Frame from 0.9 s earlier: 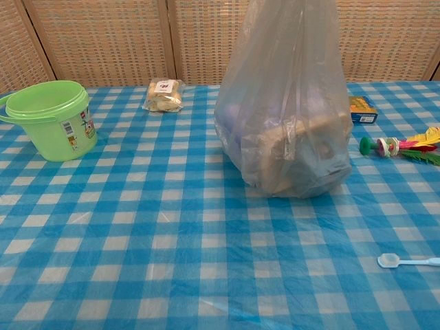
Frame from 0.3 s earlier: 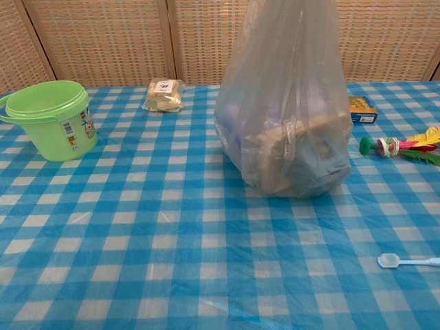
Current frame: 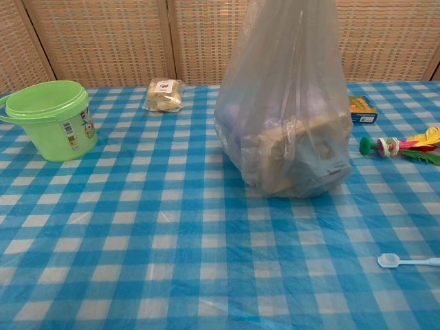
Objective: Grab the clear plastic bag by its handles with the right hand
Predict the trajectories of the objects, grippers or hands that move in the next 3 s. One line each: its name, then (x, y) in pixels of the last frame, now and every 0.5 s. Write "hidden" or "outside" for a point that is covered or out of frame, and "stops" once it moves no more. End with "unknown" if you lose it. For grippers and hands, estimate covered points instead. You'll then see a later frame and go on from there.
clear plastic bag with items inside: (285, 107) (285, 107) (283, 107) (276, 108) (269, 107) (268, 105) (265, 97)

